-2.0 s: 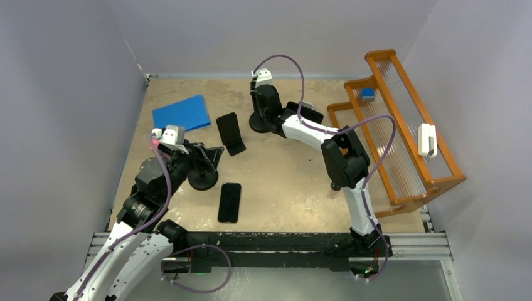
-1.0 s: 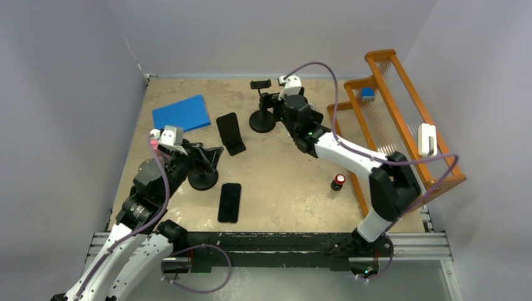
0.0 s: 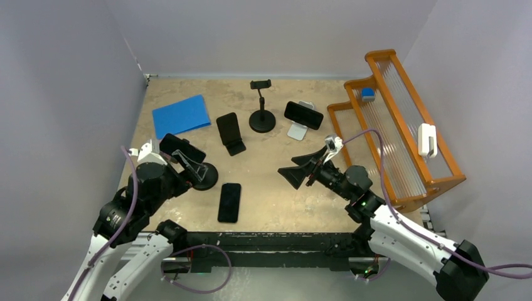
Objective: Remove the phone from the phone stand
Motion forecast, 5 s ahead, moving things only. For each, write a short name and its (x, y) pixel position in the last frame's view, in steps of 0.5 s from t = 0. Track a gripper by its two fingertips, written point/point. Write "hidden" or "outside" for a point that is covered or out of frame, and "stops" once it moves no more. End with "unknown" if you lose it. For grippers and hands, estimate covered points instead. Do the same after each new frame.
robot's left gripper: (187, 178)/(206, 167) (184, 188)/(206, 173) (185, 177)/(207, 165) (205, 135)/(228, 139) (218, 114)/(240, 124) (209, 104)/(230, 110) (219, 111)/(235, 118) (222, 112)/(235, 119) (225, 114)/(234, 120) (230, 118)/(235, 122) (231, 119)/(233, 120)
robot's right gripper: (279, 168)/(291, 158) (275, 168)/(287, 160) (288, 133)/(308, 131) (279, 131)/(301, 129) (284, 140)/(303, 136) (286, 144)/(305, 138) (286, 148)/(304, 141) stops

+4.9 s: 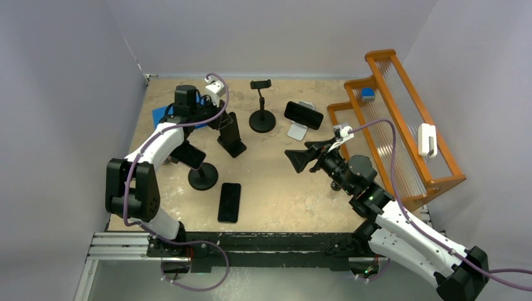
black smartphone: (229, 129) (229, 129) (227, 125) (229, 120) (240, 134) (257, 166) (260, 177) (259, 185) (261, 187) stops
robot's left gripper: (231, 119)/(233, 120) (230, 119)/(232, 120) (229, 117)/(231, 118) (228, 107)/(230, 109) (239, 120)/(241, 122) (255, 156)/(256, 158) (259, 168)/(259, 170) (260, 173)/(259, 175) stops
robot's right gripper: (286, 150)/(304, 142) (286, 150)/(304, 142) (286, 150)/(304, 143) (286, 151)/(304, 144) (287, 148)/(306, 142) (285, 162)/(298, 146) (273, 179)/(280, 161) (260, 198)/(266, 178) (259, 188)/(265, 172) (259, 187)/(263, 174) (259, 185)/(260, 182)

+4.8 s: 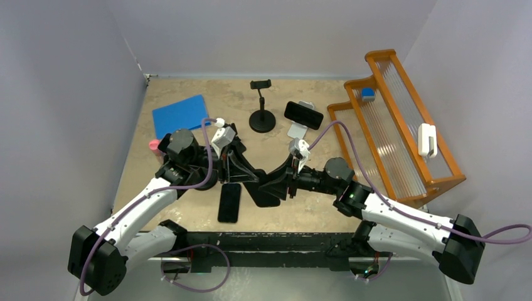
black smartphone: (262, 188) (266, 187) (267, 185) (267, 183) (264, 188) (263, 192) (259, 196) (254, 199) stops
robot's left gripper: (260, 177)/(259, 179) (262, 164)/(259, 182) (239, 133)/(250, 151) (224, 126)/(240, 137) stops
robot's right gripper: (259, 186)/(262, 178) (261, 185)/(262, 184) (269, 172)/(270, 171) (268, 177)/(269, 177) (266, 182)/(267, 183) (263, 187)/(265, 187) (259, 191)/(260, 191) (255, 193)/(256, 194) (253, 194)/(255, 196) (250, 192)/(258, 197) (257, 194)/(265, 199)

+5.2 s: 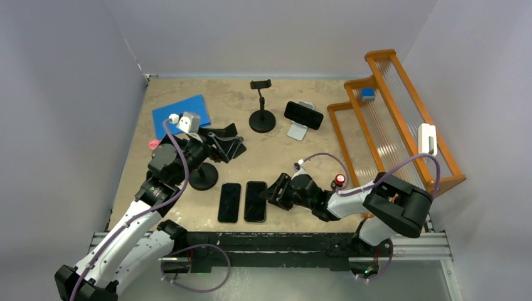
robot's left gripper: (227, 129)/(241, 137) (227, 130)/(242, 137) (227, 130)/(242, 137) (228, 130)/(242, 137) (228, 130)/(242, 137) (228, 130)/(242, 137) (228, 131)/(243, 138) (232, 119)/(249, 127) (224, 117)/(242, 123) (228, 125)/(242, 129) (231, 126)/(237, 128)
robot's right gripper: (260, 195)/(268, 200) (262, 194)/(271, 198) (258, 193)/(266, 197) (257, 194)/(265, 198) (255, 194)/(263, 197) (257, 191)/(266, 195) (257, 188)/(267, 191) (275, 154)/(285, 151) (281, 162)/(291, 156) (283, 166)/(294, 159) (284, 166)/(294, 160)

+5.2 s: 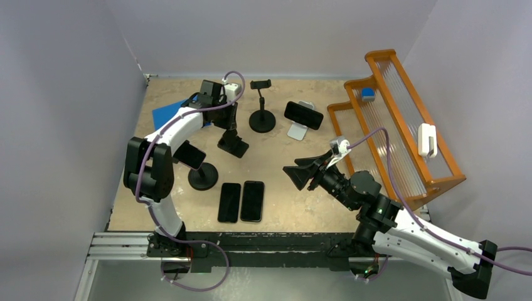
black folding phone stand: (233, 141) (233, 134) (233, 120) (233, 115) stops
robot's left gripper: (233, 126)/(236, 127) (232, 118)/(235, 119) (235, 98)/(238, 99) (232, 98)/(237, 100) (220, 87)/(239, 91) (175, 90)/(199, 82) (162, 152)/(183, 138) (173, 181)/(193, 166) (181, 179)/(199, 164) (178, 166)/(196, 153) (178, 165)/(195, 152)
robot's right gripper: (284, 167)/(294, 160) (284, 166)/(294, 160) (284, 168)/(295, 162) (283, 168)/(294, 161) (285, 166)/(296, 160) (283, 164)/(294, 159) (273, 165)/(285, 160) (270, 168)/(281, 162) (274, 166)/(285, 160) (275, 169)/(286, 162) (279, 169)/(289, 162)

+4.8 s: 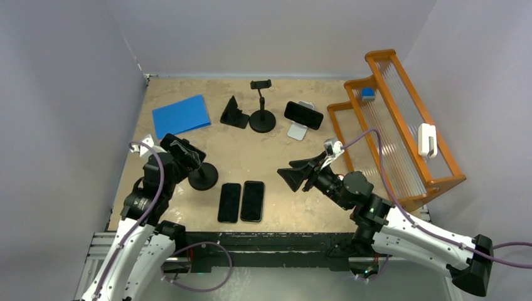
robot's left gripper: (178, 167)/(196, 154) (176, 160)/(191, 147) (175, 154)/(187, 144) (178, 154)/(187, 146) (182, 150)/(189, 143) (182, 151)/(189, 145) (185, 162)/(193, 151) (184, 163)/(192, 151) (178, 159)/(184, 148) (174, 151)/(179, 140) (174, 143)/(177, 137)

